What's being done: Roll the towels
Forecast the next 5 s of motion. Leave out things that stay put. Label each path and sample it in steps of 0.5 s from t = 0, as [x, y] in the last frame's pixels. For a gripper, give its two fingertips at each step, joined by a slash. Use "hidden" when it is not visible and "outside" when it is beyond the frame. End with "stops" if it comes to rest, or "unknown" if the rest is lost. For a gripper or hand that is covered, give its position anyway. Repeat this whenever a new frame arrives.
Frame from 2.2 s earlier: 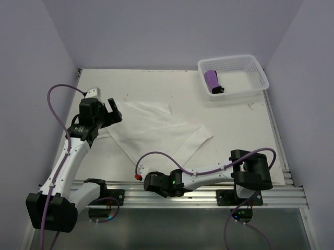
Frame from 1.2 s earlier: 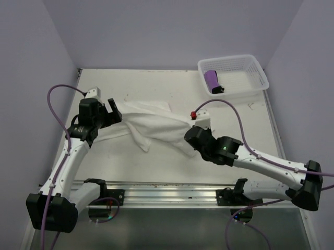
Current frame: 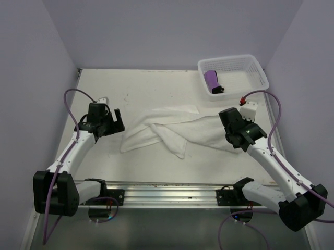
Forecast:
white towel: [179, 129] [185, 130] [192, 131] [193, 132] [193, 132] [194, 131] [184, 122] [180, 115] [178, 111] [176, 106] [173, 124]
robot's left gripper: [108, 132]/[124, 128] [115, 137]/[131, 134] [123, 145]/[135, 143] [123, 154]/[134, 151] [129, 151]/[133, 149] [130, 135]/[130, 135] [102, 102]/[102, 102] [78, 83]/[78, 83] [70, 66]/[70, 66] [61, 76]/[61, 76] [60, 81]/[60, 81]
robot's right gripper: [245, 130]/[245, 130] [250, 131]/[250, 131] [253, 132]/[253, 132] [250, 132]/[250, 132] [250, 131]/[250, 131] [249, 130]/[249, 130] [261, 117]/[261, 117] [275, 89]/[275, 89] [281, 78]/[281, 78] [291, 95]/[291, 95] [286, 104]/[286, 104]

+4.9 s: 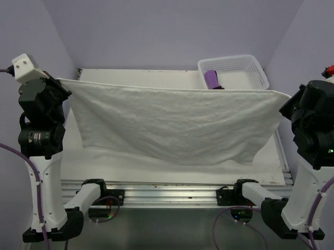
white towel: [173, 123] [175, 126] [174, 124] [173, 127] [173, 128] [173, 128] [174, 128] [175, 129] stops
robot's left gripper: [57, 80]/[57, 80] [85, 89]/[85, 89] [93, 91]/[93, 91] [95, 109]/[95, 109] [94, 115]/[94, 115] [95, 121]/[96, 120] [92, 123]/[96, 121] [96, 120]/[100, 117] [100, 118]/[105, 115] [111, 129]/[112, 128] [114, 137]/[114, 137]
robot's right gripper: [291, 101]/[291, 101] [265, 102]/[265, 102] [257, 111]/[257, 111] [255, 121]/[255, 121] [250, 131]/[250, 131] [248, 136]/[248, 136] [246, 139]/[248, 140] [245, 140]/[248, 141] [244, 134]/[250, 137] [243, 130]/[253, 136] [241, 123]/[250, 129]

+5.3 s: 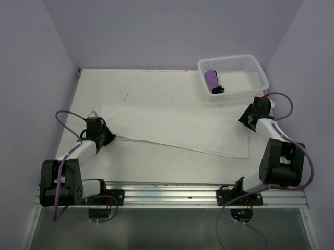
robot's right gripper: [243, 121]/[251, 126] [243, 123]/[246, 125] [243, 124]/[246, 126] [237, 131]/[241, 133] [239, 131]/[239, 131] [243, 122]/[243, 122] [242, 118]/[250, 123] [246, 117]/[253, 123] [243, 117]/[249, 123] [242, 119]/[248, 124] [241, 122]/[244, 126]

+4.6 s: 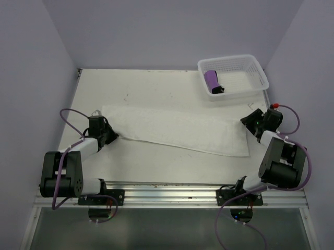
white towel: [176, 130] [177, 129] [177, 128] [177, 126] [177, 126] [177, 126] [177, 126] [177, 125] [176, 123] [176, 123] [183, 126]
robot's left gripper: [117, 135]/[117, 135] [118, 135]/[118, 135] [118, 135]/[118, 135] [118, 135]/[118, 135] [118, 135]/[118, 135] [118, 135]/[118, 135] [119, 135]/[119, 135] [118, 131]/[118, 131] [115, 125]/[115, 125] stops
robot's right gripper: [242, 119]/[246, 124] [242, 122]/[244, 124] [245, 116]/[245, 116] [246, 112]/[246, 112] [246, 107]/[251, 113] [242, 124]/[248, 131] [239, 133]/[248, 141] [240, 134]/[247, 141] [243, 131]/[245, 133] [245, 133]/[245, 133] [257, 132]/[257, 132]

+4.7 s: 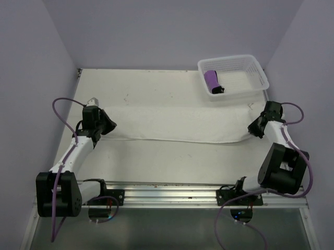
white towel: [177, 124] [188, 128] [193, 129] [189, 128] [181, 126] [176, 126] [170, 127] stops
robot's left gripper: [115, 124]/[115, 124] [117, 123]/[117, 123] [121, 125]/[121, 125] [127, 133]/[127, 133] [127, 132]/[127, 132] [127, 135]/[127, 135] [127, 135]/[127, 135] [127, 136]/[127, 136] [125, 135]/[125, 135] [124, 115]/[127, 113] [145, 112]/[148, 111]
robot's right gripper: [250, 132]/[250, 132] [263, 132]/[263, 132] [278, 122]/[278, 122] [260, 109]/[260, 109] [211, 97]/[211, 97] [177, 96]/[177, 96] [154, 101]/[154, 101] [137, 117]/[143, 115] [143, 111]/[149, 109] [195, 120]/[201, 121] [203, 140]/[211, 144]

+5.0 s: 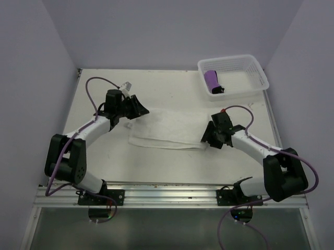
white towel: [169, 129] [173, 133] [177, 138] [181, 141] stops
robot's left gripper: [145, 113]/[148, 112] [139, 118]/[151, 115] [139, 122]/[151, 119] [157, 133]/[170, 132] [184, 134]/[193, 134] [196, 138]/[201, 138] [198, 143]/[202, 143] [198, 143]/[202, 143] [203, 144]/[207, 144] [205, 150]/[207, 150] [204, 154]/[204, 154]
robot's right gripper: [202, 140]/[210, 144] [198, 142]/[199, 142] [207, 153]/[207, 153] [210, 159]/[216, 162] [215, 151]/[224, 156] [214, 131]/[223, 135] [214, 134]/[222, 138] [217, 121]/[226, 125] [213, 152]/[221, 156] [214, 157]/[214, 158] [217, 155]/[217, 155]

